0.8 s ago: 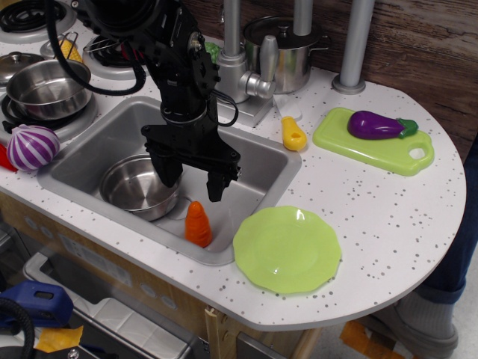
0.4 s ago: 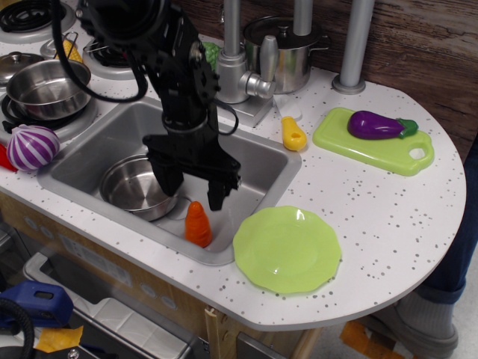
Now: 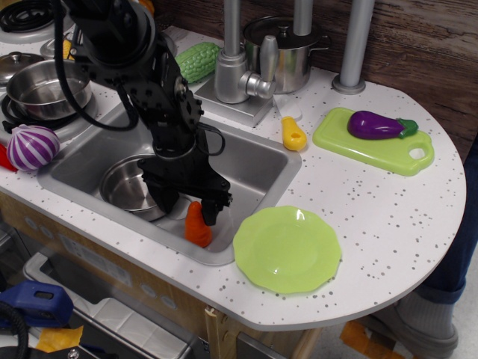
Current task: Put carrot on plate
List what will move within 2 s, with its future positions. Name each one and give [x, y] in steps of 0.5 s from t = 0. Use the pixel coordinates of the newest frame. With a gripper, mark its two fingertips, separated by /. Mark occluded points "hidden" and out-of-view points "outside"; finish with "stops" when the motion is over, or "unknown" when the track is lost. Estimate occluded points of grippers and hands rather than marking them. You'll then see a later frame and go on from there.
orange toy carrot: [198, 225] [193, 223] [194, 215] [228, 195] [248, 183]
black robot gripper: [167, 212]/[209, 224] [173, 227]/[205, 236] [178, 222]/[208, 230] [209, 204]/[245, 211] [227, 194]/[267, 200]

